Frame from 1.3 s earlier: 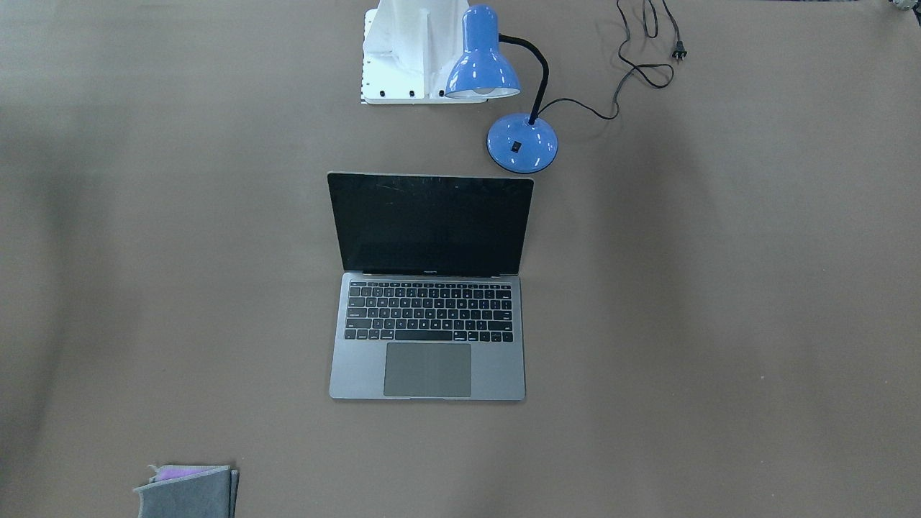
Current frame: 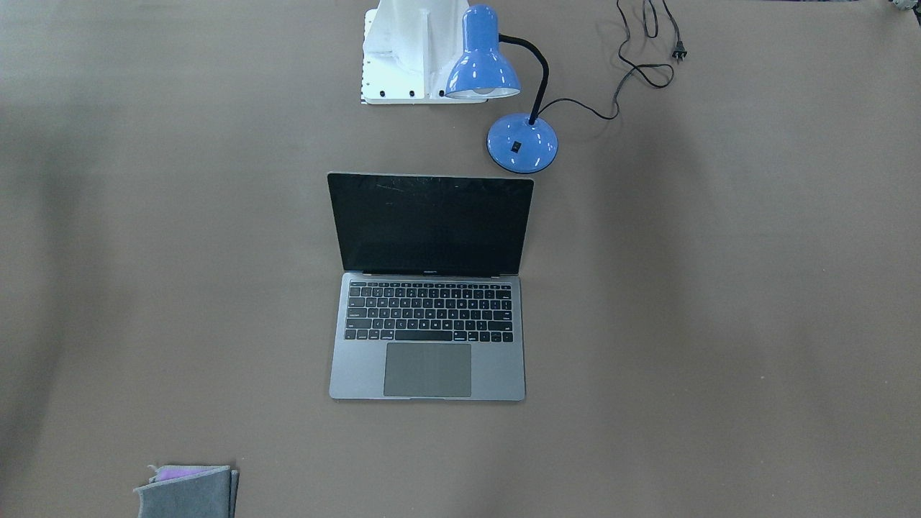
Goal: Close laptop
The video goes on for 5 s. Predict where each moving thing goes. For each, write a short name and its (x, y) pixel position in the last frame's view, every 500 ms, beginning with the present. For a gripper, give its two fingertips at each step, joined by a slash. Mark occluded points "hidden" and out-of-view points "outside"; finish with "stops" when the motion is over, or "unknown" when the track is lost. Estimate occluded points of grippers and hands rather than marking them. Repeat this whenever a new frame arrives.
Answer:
robot's left gripper: outside outside outside (856, 162)/(802, 155) (678, 146)/(659, 144) (585, 136)/(585, 136) (543, 155)/(543, 155) (529, 173)/(529, 173) (522, 189)/(522, 189) (513, 196)/(513, 196) (512, 215)/(512, 215)
robot's right gripper: outside outside outside (154, 171)/(101, 183) (284, 126)/(279, 127) (331, 117)/(331, 117) (348, 140)/(348, 140) (349, 157)/(349, 157) (351, 164)/(351, 164) (352, 174)/(352, 174) (349, 200)/(349, 200)

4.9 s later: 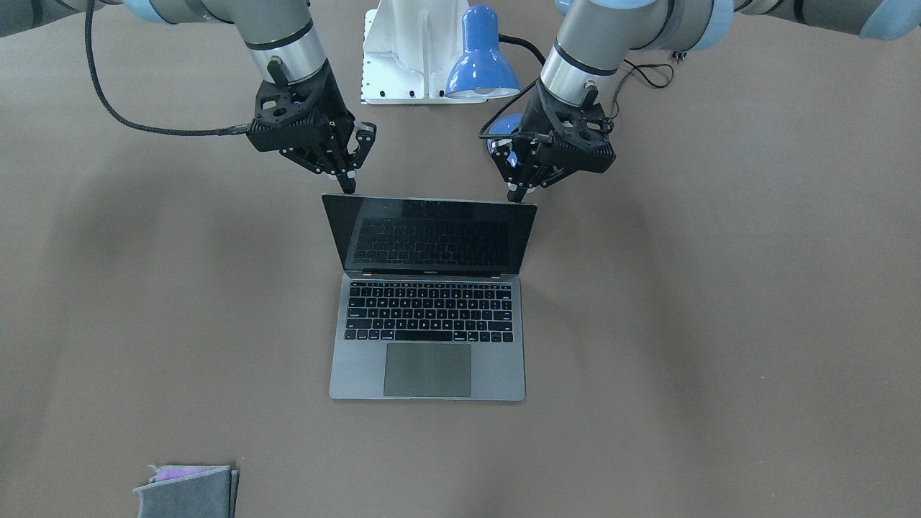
silver laptop: (429, 295) (428, 308) (428, 320) (427, 331) stops
robot's left gripper: (512, 205)/(512, 205) (515, 251)/(515, 251) (516, 303)/(516, 303) (516, 350)/(516, 350) (516, 370)/(516, 370) (516, 363)/(516, 363) (633, 276)/(627, 276) (863, 191)/(812, 183) outside/(908, 138) outside outside
robot's right gripper: (352, 191)/(352, 191) (347, 228)/(347, 228) (353, 286)/(353, 286) (355, 335)/(355, 335) (357, 352)/(357, 352) (359, 349)/(359, 349) (233, 325)/(232, 325) (4, 283)/outside outside outside outside

